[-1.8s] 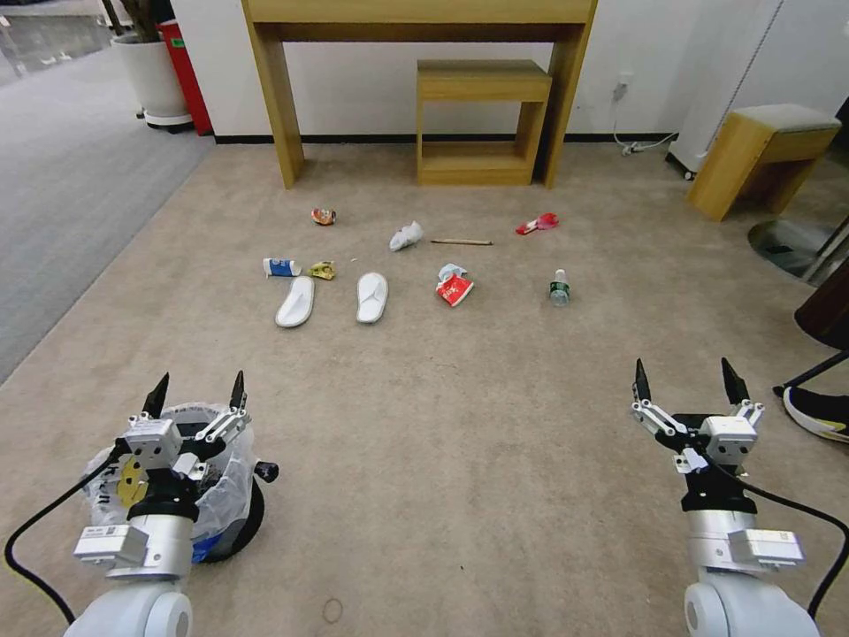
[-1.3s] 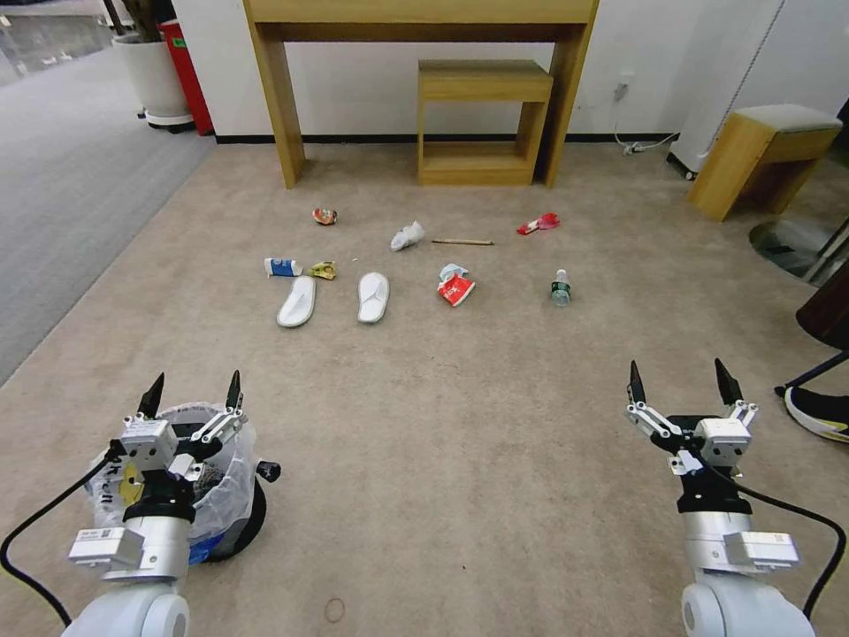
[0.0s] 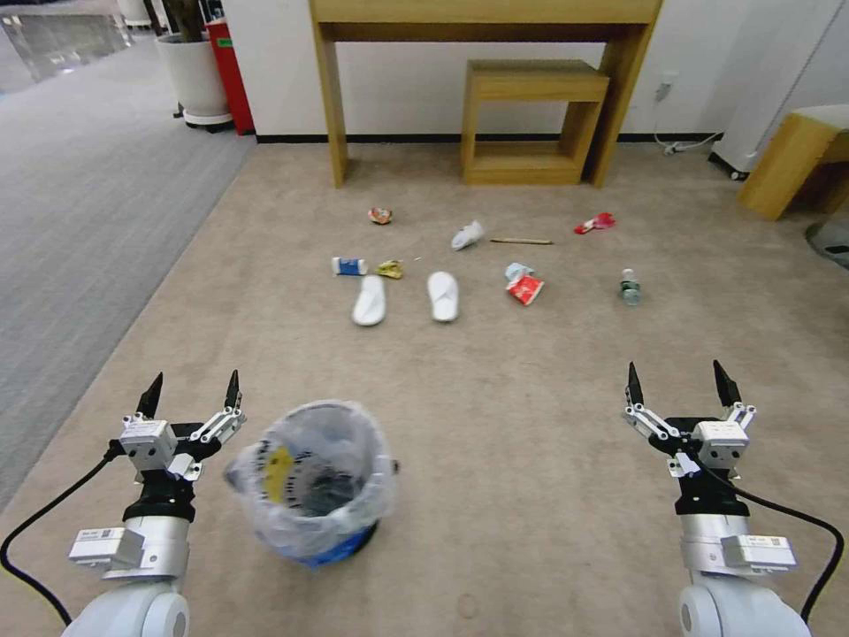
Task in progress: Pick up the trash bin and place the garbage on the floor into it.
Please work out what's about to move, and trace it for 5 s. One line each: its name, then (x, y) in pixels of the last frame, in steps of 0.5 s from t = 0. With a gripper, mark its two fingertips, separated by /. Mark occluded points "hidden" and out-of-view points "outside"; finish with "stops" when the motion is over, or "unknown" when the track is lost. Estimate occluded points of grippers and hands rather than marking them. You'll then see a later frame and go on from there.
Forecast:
blue trash bin with plastic liner: (316, 483) (354, 482) (377, 482) (377, 482) (377, 482) (377, 482) (377, 482) (377, 482) (382, 482) stops
white slipper: (443, 296) (464, 296) (476, 296) stops
white slipper: (370, 300) (392, 300) (405, 300) stops
robot's left gripper: (165, 382)/(240, 377) (171, 381)/(246, 380) (216, 395)/(284, 397) (299, 447)/(354, 441) (305, 453)/(357, 444) (298, 458)/(349, 451) (277, 465)/(331, 464) (272, 467)/(327, 471) (295, 466)/(350, 469) (289, 463)/(346, 464) (302, 465)/(357, 468)
robot's right gripper: (716, 365)/(632, 367) (717, 362)/(633, 364) (719, 359)/(634, 362) (714, 352)/(630, 357) (690, 351)/(610, 359) (672, 344)/(596, 353) (668, 351)/(594, 359) (666, 354)/(593, 362) (665, 357)/(594, 365) (659, 358)/(588, 366) (659, 359)/(588, 367)

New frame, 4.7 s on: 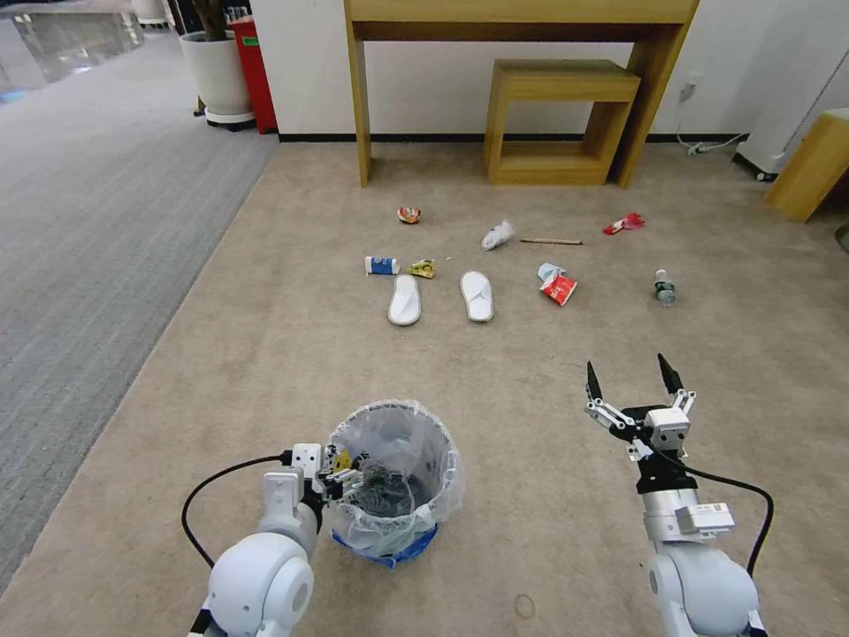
blue trash bin with plastic liner: (390, 482) (387, 482) (384, 483) (376, 485) (341, 484) (277, 455) (233, 459) (229, 456) (233, 453) stops
white slipper: (476, 296) (476, 296) (476, 296) (476, 296) (476, 296) (476, 296) (476, 296) (490, 296) (507, 297) (519, 298) (524, 298)
white slipper: (405, 300) (405, 300) (405, 300) (405, 300) (405, 300) (405, 300) (405, 300) (419, 300) (436, 301) (449, 302) (452, 302)
robot's left gripper: (301, 463)/(358, 463) (293, 464)/(349, 466) (320, 470)/(349, 471) (317, 469)/(320, 469) (287, 439)/(288, 439) (220, 439)/(220, 439) (160, 459)/(161, 458) (161, 454)/(162, 454) (162, 450)/(163, 450) (168, 452)/(169, 452) (171, 452)/(172, 452)
robot's right gripper: (660, 358)/(589, 366) (661, 360)/(590, 368) (663, 361)/(592, 368) (661, 361)/(590, 368) (662, 362)/(591, 368) (688, 361)/(611, 365) (690, 368)/(615, 369) (691, 365)/(614, 366) stops

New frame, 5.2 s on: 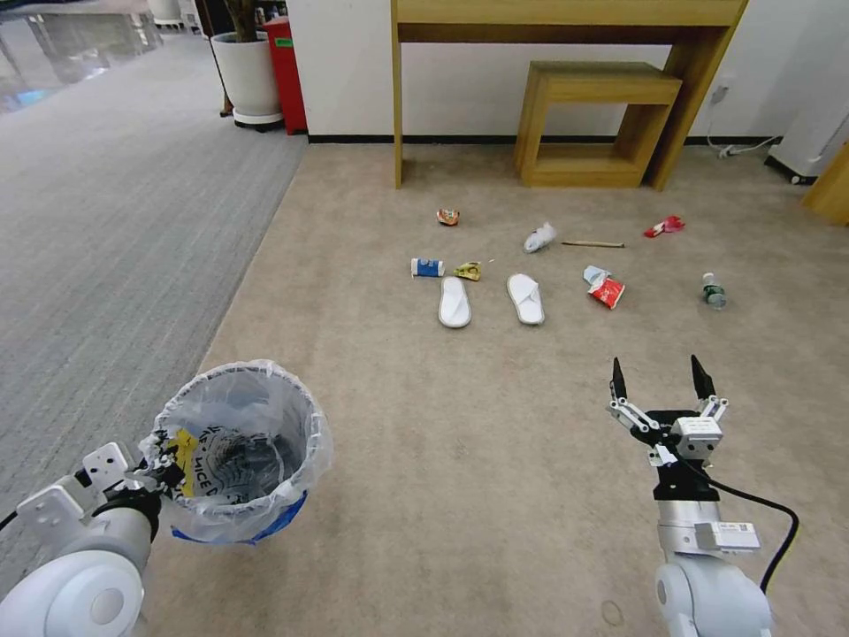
white slipper: (525, 299) (539, 339) (553, 379) (569, 431) (583, 475) (592, 502) stops
white slipper: (454, 303) (459, 344) (465, 385) (472, 438) (477, 484) (480, 511) stops
robot's right gripper: (694, 361)/(616, 363) (694, 361)/(616, 364) (695, 360)/(617, 363) (695, 360)/(617, 362) (699, 358)/(621, 360) (713, 362)/(633, 359) (657, 404)/(596, 403) (599, 444)/(551, 439) (628, 456)/(583, 462) (610, 478)/(568, 483) (602, 482)/(577, 484)

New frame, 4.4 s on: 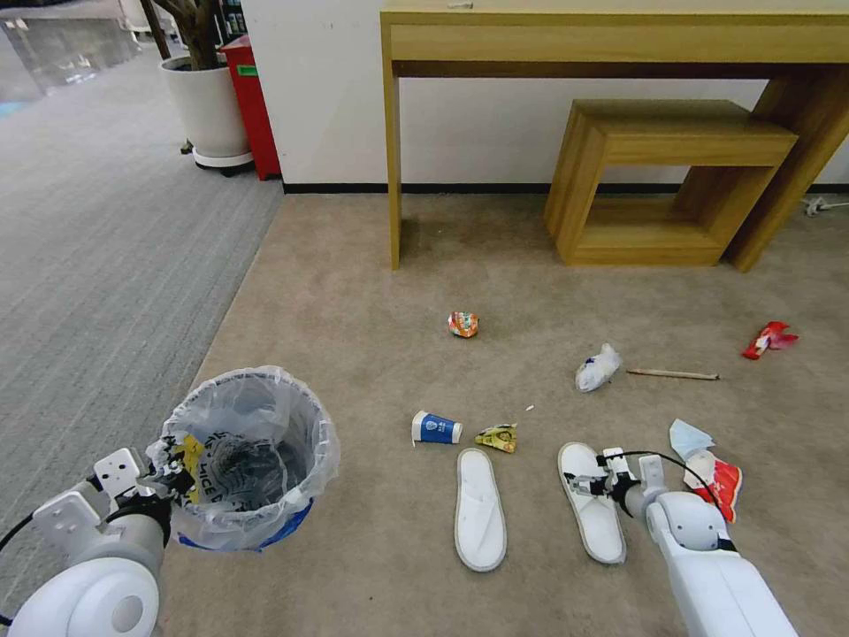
blue trash bin with plastic liner: (247, 458) (249, 459) (264, 459) (279, 458) (304, 466) (328, 475) (340, 482) (338, 479) (330, 471) (317, 461) (300, 462)
white slipper: (592, 502) (592, 502) (589, 468) (586, 435) (491, 362) (397, 321) (327, 399) (324, 433) (327, 469) (313, 459) (298, 459)
robot's left gripper: (178, 458)/(179, 458) (182, 458)/(183, 458) (184, 458)/(184, 458) (216, 455)/(216, 454) (249, 461)/(250, 461) (264, 465)/(265, 464) (279, 467)/(280, 467) (277, 465)/(278, 465) (271, 459)/(271, 459) (260, 452)/(260, 452) (231, 454)/(232, 453)
robot's right gripper: (609, 473)/(567, 478) (604, 481)/(576, 484) (593, 477)/(586, 478) (590, 411)/(590, 411) (524, 310)/(524, 310) (397, 326)/(397, 327) (334, 392)/(334, 392) (332, 394)/(326, 402) (363, 381)/(338, 415) (544, 315)/(496, 325) (628, 390)/(575, 376)

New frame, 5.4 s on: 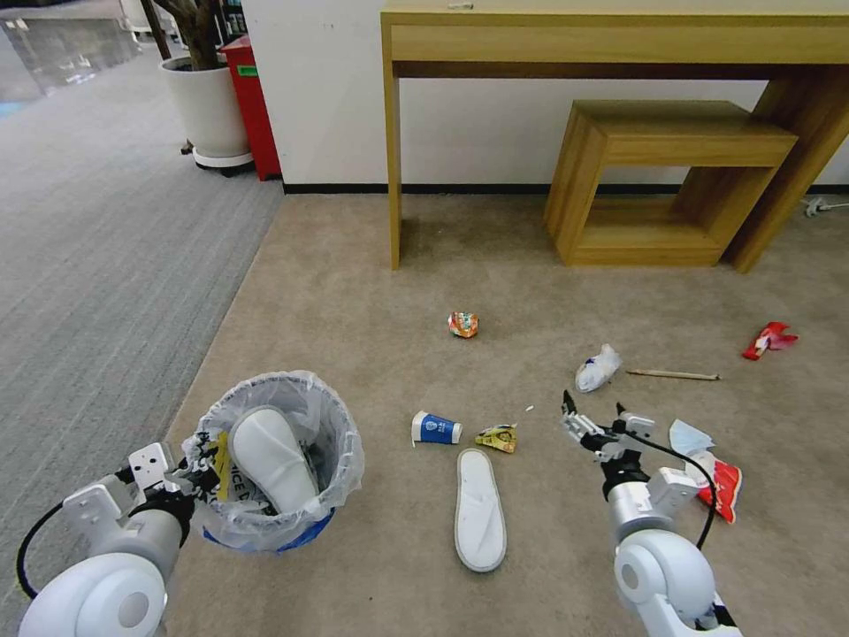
blue trash bin with plastic liner: (276, 462) (276, 463) (276, 465) (277, 466) (279, 467) (284, 470) (289, 473) (301, 474) (322, 471) (334, 472) (336, 472)
white slipper: (273, 460) (273, 462) (273, 463) (275, 464) (277, 466) (281, 469) (284, 472) (296, 473) (321, 471) (333, 472) (335, 473)
white slipper: (480, 511) (480, 511) (480, 511) (479, 511) (478, 511) (470, 432) (462, 354) (422, 334) (358, 378) (329, 398) (326, 432)
robot's left gripper: (212, 453)/(212, 453) (212, 458)/(212, 458) (212, 458)/(212, 458) (214, 459)/(215, 459) (215, 460)/(216, 460) (218, 461)/(218, 460) (223, 464)/(224, 464) (237, 468)/(238, 468) (261, 455)/(262, 455) (281, 457)/(282, 457) (281, 457)/(281, 457)
robot's right gripper: (617, 408)/(565, 395) (544, 454)/(498, 444) (506, 505)/(463, 494) (508, 511)/(465, 499) (485, 507)/(461, 502) (475, 504)/(474, 504) (462, 398)/(462, 398) (439, 350)/(439, 350) (372, 406)/(372, 406) (335, 418)/(334, 418) (350, 414)/(343, 430)

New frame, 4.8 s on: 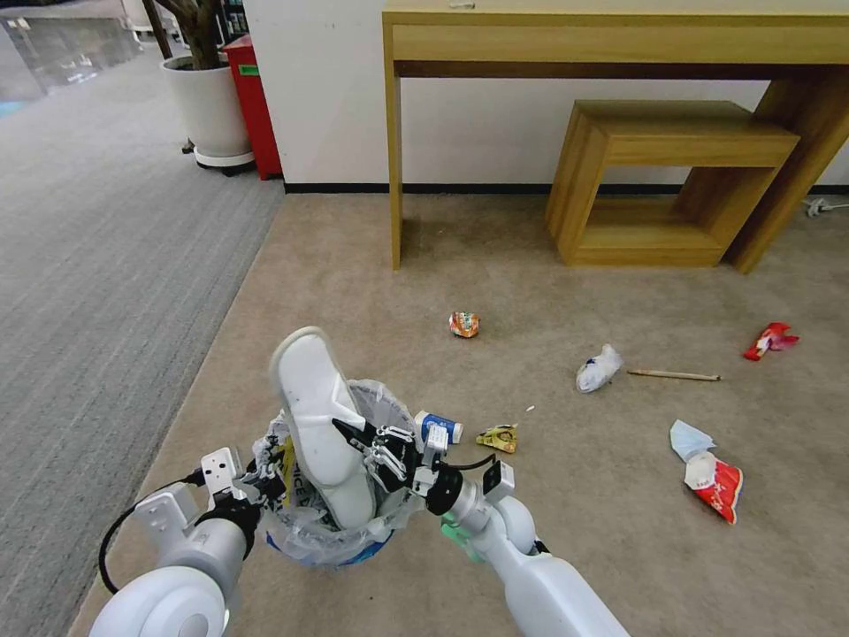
blue trash bin with plastic liner: (338, 474) (333, 470) (302, 459) (273, 457) (243, 455) (214, 453) (224, 453) (228, 455) (229, 455) (233, 458) (236, 461)
white slipper: (336, 475) (334, 470) (302, 459) (274, 456) (245, 454) (216, 451) (227, 451) (231, 454) (231, 454) (233, 457) (235, 459)
white slipper: (318, 407) (338, 470) (305, 460) (277, 458) (249, 456) (220, 454) (232, 455) (237, 459) (237, 459) (240, 462) (242, 464)
robot's left gripper: (281, 457)/(281, 456) (274, 455)/(275, 455) (235, 448)/(236, 448) (211, 449)/(211, 449) (155, 448)/(156, 447) (146, 449)/(147, 449) (159, 448)/(160, 448) (162, 452)/(163, 452) (163, 451)/(163, 450) (165, 454)/(166, 454) (175, 455)/(176, 455)
robot's right gripper: (341, 418)/(338, 425) (373, 403)/(359, 437) (475, 339)/(433, 358) (603, 345)/(550, 345) (647, 365)/(592, 359) (632, 366)/(578, 362) (632, 368)/(578, 364) (625, 363)/(572, 360) (567, 394)/(527, 422) (535, 440)/(518, 478) (500, 469)/(483, 506)

